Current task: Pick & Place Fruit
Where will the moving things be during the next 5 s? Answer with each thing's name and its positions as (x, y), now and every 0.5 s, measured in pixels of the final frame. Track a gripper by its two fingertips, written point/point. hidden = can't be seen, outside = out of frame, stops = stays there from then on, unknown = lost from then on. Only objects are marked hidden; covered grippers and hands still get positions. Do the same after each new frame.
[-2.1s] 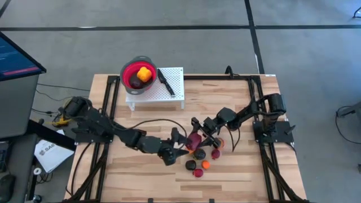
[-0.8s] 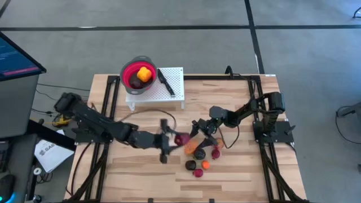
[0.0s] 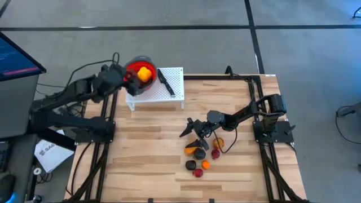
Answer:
red-yellow apple: (218, 143) (218, 143) (218, 143) (218, 143) (218, 143) (218, 143) (214, 141) (204, 140) (194, 138) (188, 136) (188, 133)
robot's left gripper: (127, 70)/(135, 75) (127, 71)/(136, 76) (128, 70)/(139, 76) (141, 77)/(148, 85) (175, 122)/(176, 133) (187, 132)/(189, 142) (188, 130)/(190, 139) (189, 127)/(191, 136) (182, 146)/(180, 157) (191, 139)/(190, 145) (189, 128)/(192, 133)
robot's right gripper: (185, 147)/(180, 137) (185, 147)/(180, 137) (185, 146)/(180, 137) (184, 137)/(182, 126) (214, 141)/(213, 129) (220, 147)/(219, 136) (214, 147)/(214, 137) (193, 128)/(194, 119) (186, 145)/(182, 136) (184, 143)/(179, 133) (183, 138)/(179, 129)

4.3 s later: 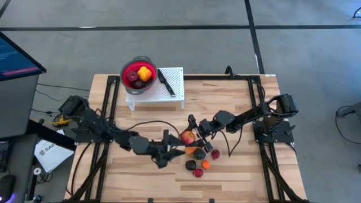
red-yellow apple: (188, 138) (188, 134) (187, 130) (187, 127) (187, 127) (187, 128) (186, 127) (185, 127) (184, 126) (177, 128) (157, 113)
robot's left gripper: (188, 144)/(186, 152) (190, 132)/(192, 136) (187, 127)/(190, 132) (189, 127)/(192, 133) (186, 120)/(191, 127) (187, 121)/(192, 128) (189, 124)/(194, 132) (189, 122)/(193, 129) (185, 118)/(191, 126) (175, 117)/(182, 127) (153, 114)/(158, 120)
robot's right gripper: (185, 145)/(180, 136) (184, 140)/(179, 130) (184, 135)/(179, 126) (185, 136)/(180, 127) (184, 136)/(179, 126) (185, 136)/(180, 126) (184, 135)/(179, 126) (183, 134)/(179, 125) (189, 134)/(181, 125) (194, 130)/(192, 120) (194, 139)/(192, 128)

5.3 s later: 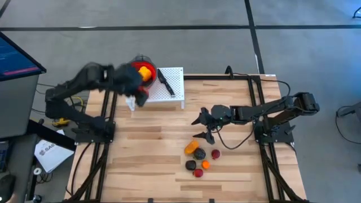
red-yellow apple: (141, 92) (142, 88) (144, 83) stops
oblong orange fruit: (191, 147) (191, 147) (191, 147) (191, 147) (191, 147) (191, 147) (188, 145) (184, 144) (179, 142) (176, 141) (175, 140)
robot's left gripper: (141, 89)/(148, 95) (143, 74)/(150, 79) (142, 72)/(151, 79) (151, 67)/(158, 77) (181, 124)/(181, 137) (191, 137)/(192, 148) (192, 136)/(194, 146) (180, 128)/(183, 138) (176, 130)/(181, 139) (175, 129)/(181, 138) (178, 132)/(176, 144)
robot's right gripper: (193, 137)/(192, 125) (192, 136)/(190, 125) (192, 136)/(190, 125) (188, 133)/(188, 121) (206, 125)/(209, 115) (209, 122)/(213, 112) stops

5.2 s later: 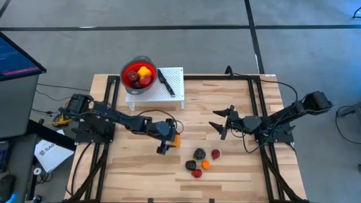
oblong orange fruit: (174, 140) (173, 138) (171, 137) hidden (162, 131) (161, 131) (161, 130) (146, 108) (148, 131) (151, 140) (153, 142)
robot's left gripper: (179, 135)/(176, 147) (179, 133)/(175, 144) (178, 132)/(174, 143) (172, 131)/(168, 141) (164, 126)/(162, 136) (158, 126)/(158, 136) (161, 132)/(162, 139) (136, 81)/(144, 89) (138, 83)/(144, 90) (153, 104)/(155, 112) (157, 139)/(158, 150)

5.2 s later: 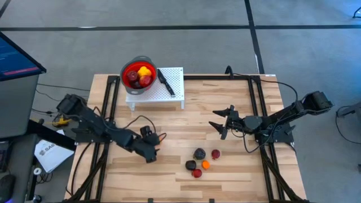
oblong orange fruit: (153, 143) (154, 140) (153, 140) (164, 143) (164, 114) (129, 77) (127, 72) (135, 75) hidden hidden hidden
robot's left gripper: (156, 138)/(159, 149) (157, 134)/(160, 144) (150, 135)/(155, 144) (160, 141)/(163, 147) (170, 116)/(175, 126) (121, 69)/(132, 73) (120, 70)/(130, 75) (131, 71)/(141, 76) (140, 78)/(146, 86) (131, 75)/(132, 84) (131, 72)/(130, 82)

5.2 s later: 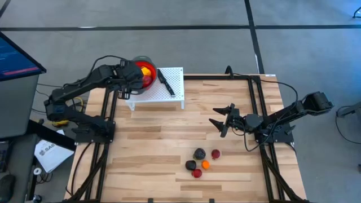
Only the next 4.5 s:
small dark red fruit: (215, 154) (215, 154) (215, 154) (215, 154) (215, 154) (215, 154) (215, 154) (215, 150) (210, 137) (200, 138)
robot's left gripper: (130, 73)/(129, 83) (130, 75)/(129, 87) (127, 74)/(128, 87) (127, 78)/(130, 90) (161, 100)/(161, 109) (182, 137)/(181, 145) (184, 142)/(184, 148) (186, 140)/(186, 146) (208, 144)/(206, 151) (202, 134)/(199, 145)
robot's right gripper: (209, 119)/(212, 109) (209, 119)/(212, 109) (209, 119)/(212, 109) (209, 119)/(212, 109) (208, 127)/(210, 116) (217, 156)/(213, 144) (216, 161)/(210, 152) (214, 154)/(211, 147) (208, 142)/(205, 135) (196, 143)/(193, 135)

